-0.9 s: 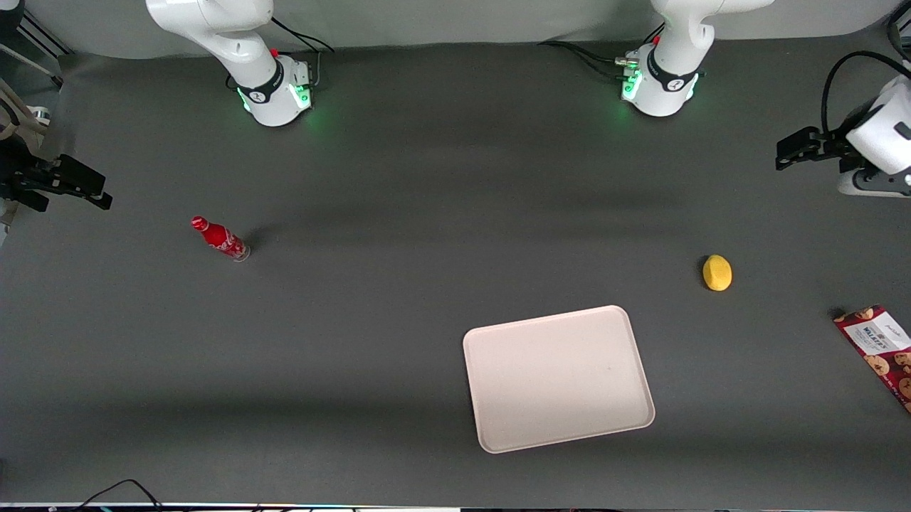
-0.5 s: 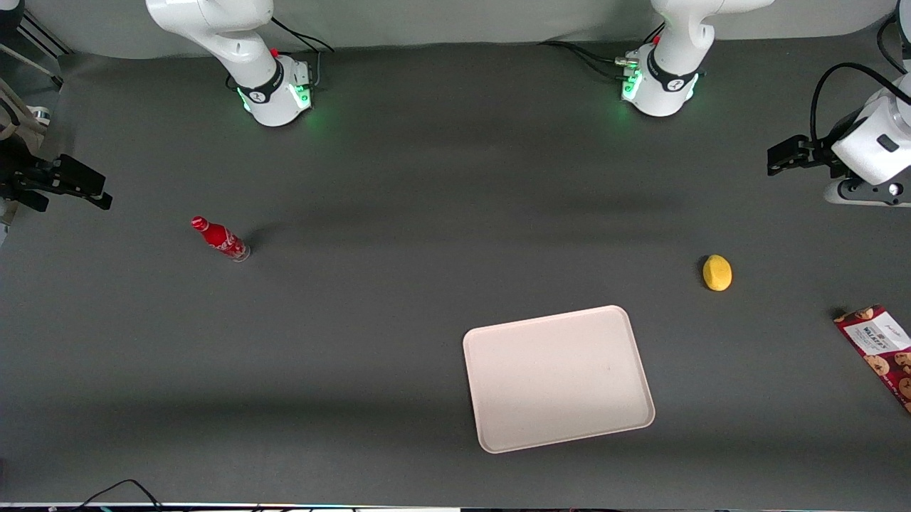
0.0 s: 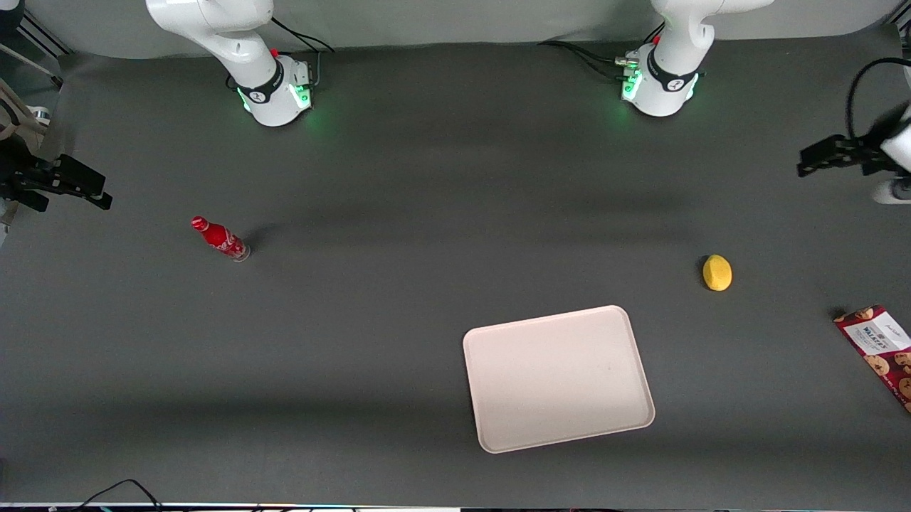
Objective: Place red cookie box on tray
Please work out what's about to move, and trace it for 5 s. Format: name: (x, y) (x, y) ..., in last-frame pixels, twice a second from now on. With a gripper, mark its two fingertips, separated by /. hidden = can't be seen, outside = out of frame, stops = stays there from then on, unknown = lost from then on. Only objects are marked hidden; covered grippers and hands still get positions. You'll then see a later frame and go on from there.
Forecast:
red cookie box: (893, 361) (893, 361) (893, 361) (893, 361) (893, 361) (898, 364) (906, 351) (845, 347) (736, 350) (639, 355) (626, 360)
gripper: (797, 173)/(856, 171) (883, 240)/outside outside outside (874, 361)/outside (889, 362)/(900, 360) (909, 355)/outside (867, 331)/(875, 328) (707, 328)/(714, 325) (631, 351)/(638, 349) (618, 361)/(643, 356)

